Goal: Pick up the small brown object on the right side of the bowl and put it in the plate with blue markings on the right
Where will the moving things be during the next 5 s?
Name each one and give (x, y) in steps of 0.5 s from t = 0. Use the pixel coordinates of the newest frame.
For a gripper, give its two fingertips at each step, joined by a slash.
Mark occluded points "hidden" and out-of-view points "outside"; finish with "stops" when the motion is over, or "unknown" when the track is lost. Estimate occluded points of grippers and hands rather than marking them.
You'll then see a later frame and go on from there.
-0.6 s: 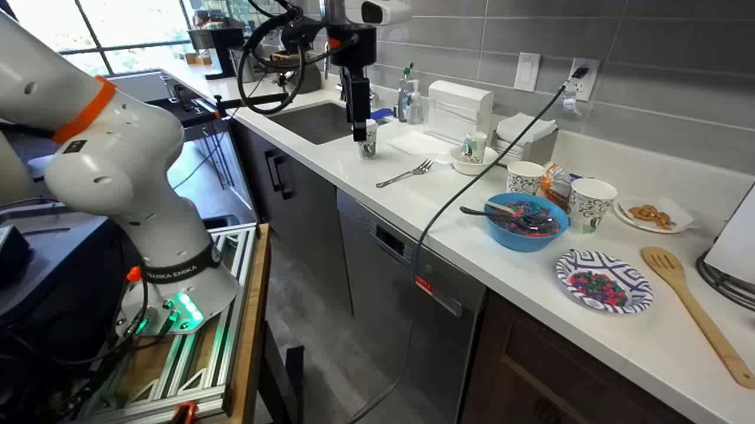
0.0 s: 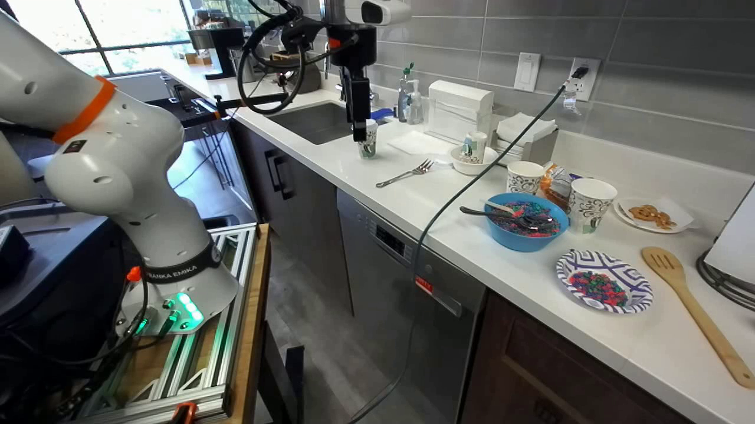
gripper: (361, 141)/(353, 124) (361, 141)/(354, 124) (388, 165)/(394, 141) (452, 177)/(470, 151) (510, 180)/(534, 158) (544, 206)/(570, 182) (552, 214)/(579, 191) (562, 233)/(591, 211) (564, 246)/(594, 228) stops

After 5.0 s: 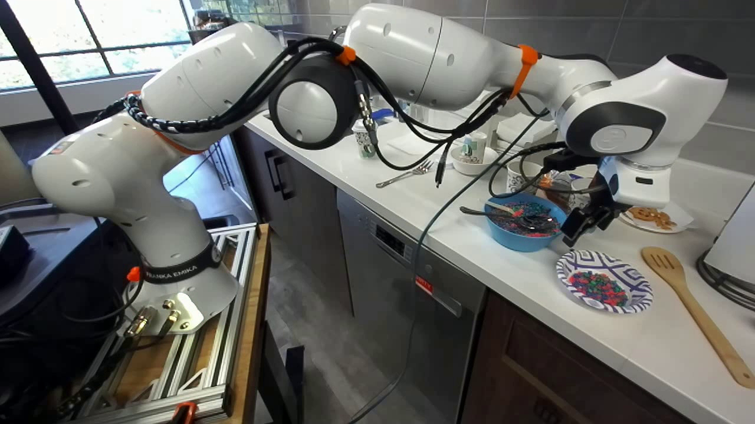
small brown object: (570, 247) hidden hidden hidden hidden (575, 247) (590, 242) (602, 242) (602, 263) (599, 274) (599, 274)
gripper: (568, 245)/(598, 229) (565, 247)/(594, 231) (561, 253)/(589, 237) (565, 255)/(578, 247) (567, 255)/(576, 249) (571, 254)/(573, 252) (593, 242)/(595, 240) (603, 243)/(605, 242) (600, 261)/(614, 254) (609, 221)/(624, 200) (591, 177)/(586, 156)

